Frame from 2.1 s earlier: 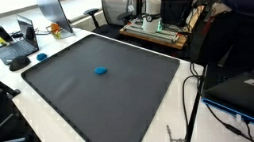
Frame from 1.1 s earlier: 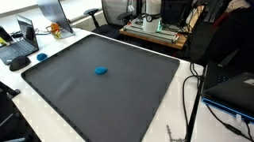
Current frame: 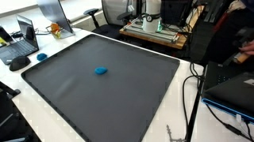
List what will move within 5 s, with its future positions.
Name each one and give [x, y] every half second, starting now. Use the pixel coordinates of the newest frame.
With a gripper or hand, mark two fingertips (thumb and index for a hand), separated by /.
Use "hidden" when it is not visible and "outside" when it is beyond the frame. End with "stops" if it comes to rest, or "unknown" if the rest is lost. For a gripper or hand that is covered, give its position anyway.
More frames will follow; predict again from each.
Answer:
wooden roller with handle: [245, 53] [222, 42] [200, 30] [178, 19] [176, 18] [174, 18] [172, 18] [172, 18] [156, 18] [134, 16] [111, 14]
human hand: [247, 43]/[239, 49] [225, 30]/[216, 36] [202, 18]/[194, 23] [182, 5]/[172, 11] [181, 5]/[171, 10] [179, 4]/[169, 8] [179, 4]/[168, 9] [180, 5]/[169, 15] outside outside outside

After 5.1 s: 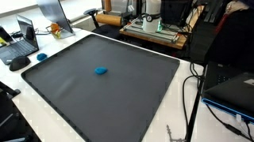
wooden roller with handle: [108, 14] [105, 23] [99, 36] [96, 48] [98, 51] [101, 58] [90, 58] [88, 56] [96, 51] [94, 46] [91, 44]
gripper: outside outside [90, 12]/[100, 14] [88, 28]/[97, 31] [93, 34]/[103, 39] [98, 44]/[108, 49] [81, 37]/[92, 42] [77, 32]/[85, 34] [88, 30]/[91, 30] [92, 27]/[92, 26] [93, 27]/[91, 25]

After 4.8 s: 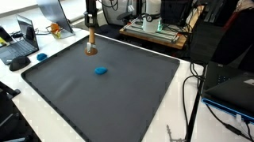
wooden roller with handle: [92, 44] [91, 44] [95, 46] [106, 51] [105, 41] [103, 33] [101, 49] [99, 57] [98, 61] [98, 63] [98, 64]
human hand: outside outside outside outside outside outside outside outside [230, 1]/[226, 4] [230, 2]/[225, 6] [229, 4]/[223, 10]
gripper: [93, 27]/[91, 25] [94, 28]/[91, 26] [96, 30]/[95, 28] [104, 35]/[106, 36] [97, 6]/[101, 8] [97, 10]/[104, 12] [94, 30]/[100, 33] [92, 39]/[97, 42] [90, 45]/[95, 48] [91, 47]/[96, 50] [92, 48]/[97, 51]

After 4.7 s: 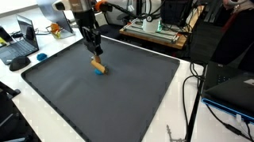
wooden roller with handle: [98, 64] [98, 65] [97, 66] [96, 67] [94, 69] [92, 70] [94, 69] [97, 67] [99, 65] [103, 64] [107, 63]
human hand: [229, 2]/[225, 7] [229, 4]/[223, 11] [228, 6]/[220, 14] outside outside outside outside outside [229, 2]/[224, 6] [230, 2]/[225, 7] [230, 2]/[225, 7]
gripper: [91, 47]/[96, 50] [92, 48]/[97, 51] [90, 49]/[95, 53] [87, 53]/[91, 56] [86, 57]/[90, 60] [85, 55]/[89, 58] [88, 48]/[93, 51] [91, 50]/[96, 53] [92, 49]/[97, 52] [94, 49]/[99, 52] [98, 50]/[103, 53]

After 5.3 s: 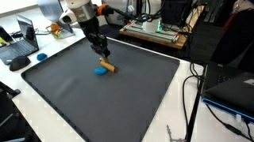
wooden roller with handle: [107, 63] [105, 57] [103, 50] [100, 47] [97, 46] [94, 45] [95, 52] [96, 57] [97, 61] [98, 64] [99, 65]
gripper: [99, 49]/[104, 52] [96, 41]/[101, 44] [94, 31]/[99, 34] [96, 21]/[104, 23] [92, 18]/[102, 18] [84, 28]/[94, 27] [87, 35]/[97, 33] [87, 46]/[95, 43] [89, 52]/[96, 48] [89, 53]/[96, 49] [90, 54]/[97, 50]

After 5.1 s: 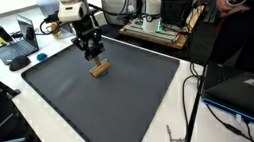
wooden roller with handle: [100, 65] [99, 65] [97, 64] [96, 63] [94, 63] [92, 62] [91, 61] [93, 62] [95, 64] [95, 65] [97, 65]
human hand: [226, 5]/[219, 10] [221, 6]/[213, 11] [219, 6]/[211, 12] [219, 6]/[210, 11] outside outside outside [232, 1]/[228, 4] [233, 1]/[228, 4] [235, 2]/[229, 6] [237, 4]/[231, 7]
gripper: [90, 55]/[97, 50] [89, 55]/[96, 50] [88, 54]/[95, 50] [86, 53]/[94, 50] [83, 53]/[90, 49] [84, 53]/[91, 49] [81, 49]/[89, 45] [85, 53]/[92, 49] [86, 54]/[93, 50] [88, 55]/[95, 51] [90, 56]/[97, 52]

